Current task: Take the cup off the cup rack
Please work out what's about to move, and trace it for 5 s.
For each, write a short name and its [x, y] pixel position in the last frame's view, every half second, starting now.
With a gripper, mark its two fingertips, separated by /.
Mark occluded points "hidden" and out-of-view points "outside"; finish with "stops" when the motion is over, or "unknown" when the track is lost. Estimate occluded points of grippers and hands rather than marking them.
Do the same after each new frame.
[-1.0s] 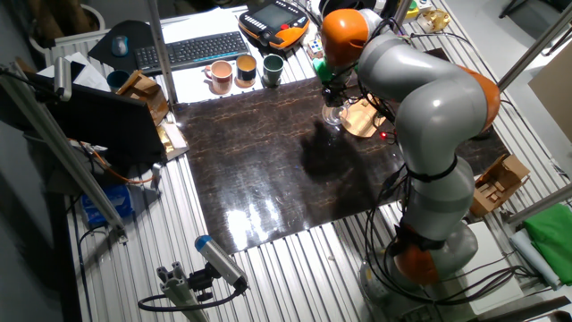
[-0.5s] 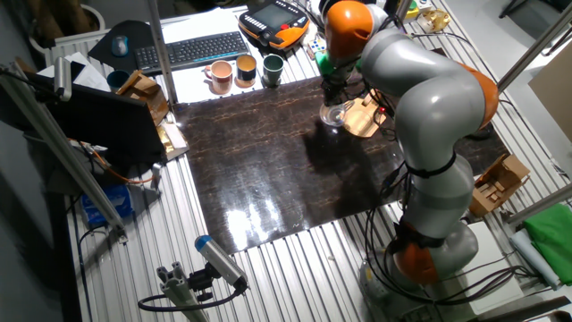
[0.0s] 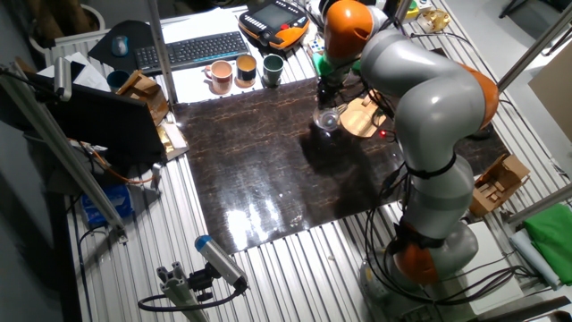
clear glass cup: [327, 116] [324, 118] [319, 120] [316, 121] stops
robot gripper: [319, 107]/[322, 108] [316, 109]/[318, 110] [312, 112]/[314, 113] [309, 113]/[312, 114] [308, 111]/[311, 113] [307, 111]/[310, 113] [306, 113]/[309, 114] [306, 114]/[309, 115] [307, 107]/[313, 112] [310, 102]/[317, 110] [314, 98]/[322, 107]

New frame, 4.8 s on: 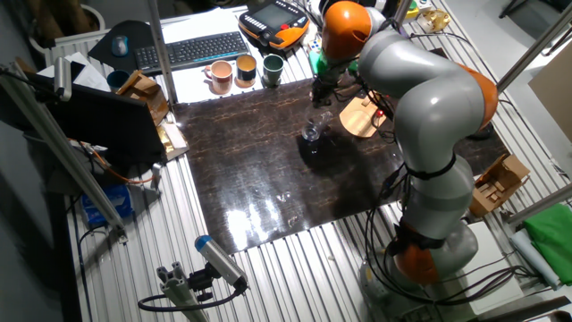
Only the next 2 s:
robot gripper: [312, 99]/[319, 108] [318, 97]/[325, 105] [327, 94]/[334, 103] [329, 97]/[336, 105] [330, 100]/[337, 108]

